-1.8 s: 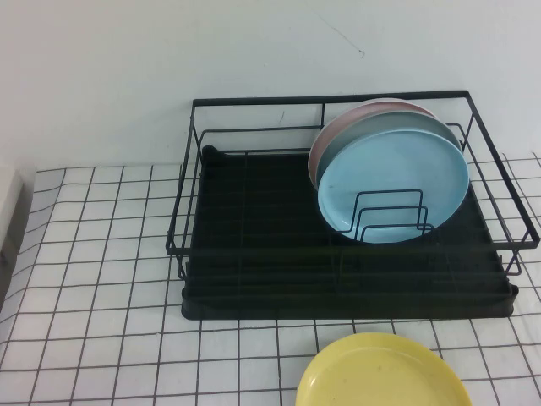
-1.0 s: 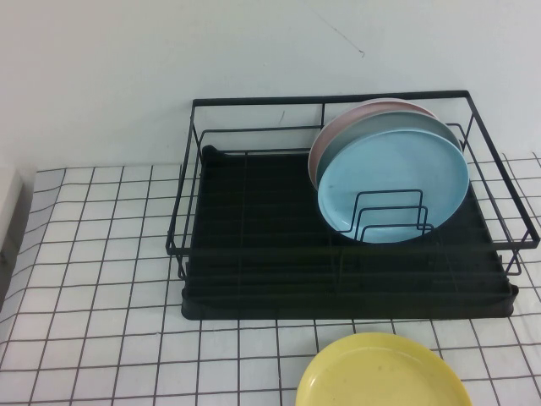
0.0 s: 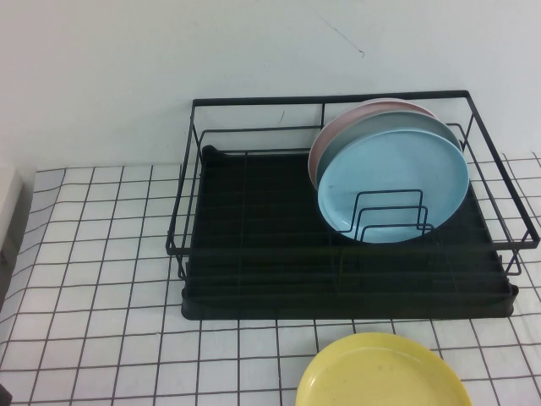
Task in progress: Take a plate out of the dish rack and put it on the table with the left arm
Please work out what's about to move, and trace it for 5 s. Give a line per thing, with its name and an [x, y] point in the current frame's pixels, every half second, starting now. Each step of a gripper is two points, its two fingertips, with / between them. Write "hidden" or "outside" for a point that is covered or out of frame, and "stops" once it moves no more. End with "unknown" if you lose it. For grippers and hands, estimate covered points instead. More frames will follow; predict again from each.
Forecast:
light blue plate: [393, 186] [393, 186] [393, 186] [393, 186] [393, 186] [393, 186] [393, 186] [393, 186] [394, 182] [415, 142] [428, 187]
robot's left gripper: [4, 382]/[4, 382] outside [113, 239]/[113, 239] [280, 166]/[280, 166] [351, 141]/[367, 158] [347, 136]/[364, 156] [346, 133]/[363, 152] [346, 142]/[363, 160] [351, 145]/[355, 149] [360, 84]/[364, 88] [373, 101]/[376, 103]

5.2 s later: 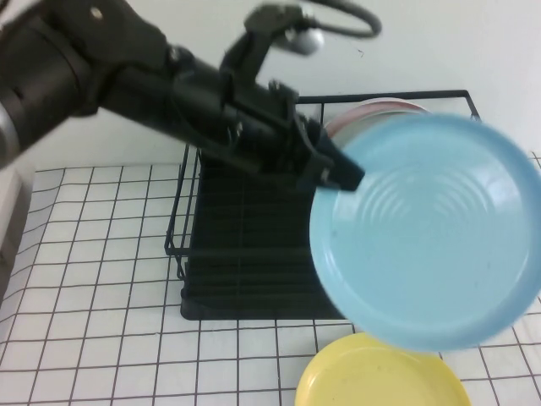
light blue plate: [428, 233] [412, 291] [397, 349] [383, 389] [384, 403] stops
robot's left gripper: [370, 167]/[374, 168] [361, 299]/[366, 301] [338, 338]/[342, 339] [329, 342]/[347, 347] [319, 314]/[341, 317] [327, 272]/[328, 272] [244, 324]/[245, 324] [224, 367]/[224, 367] [40, 337]/[40, 337] [5, 385]/[5, 385] outside

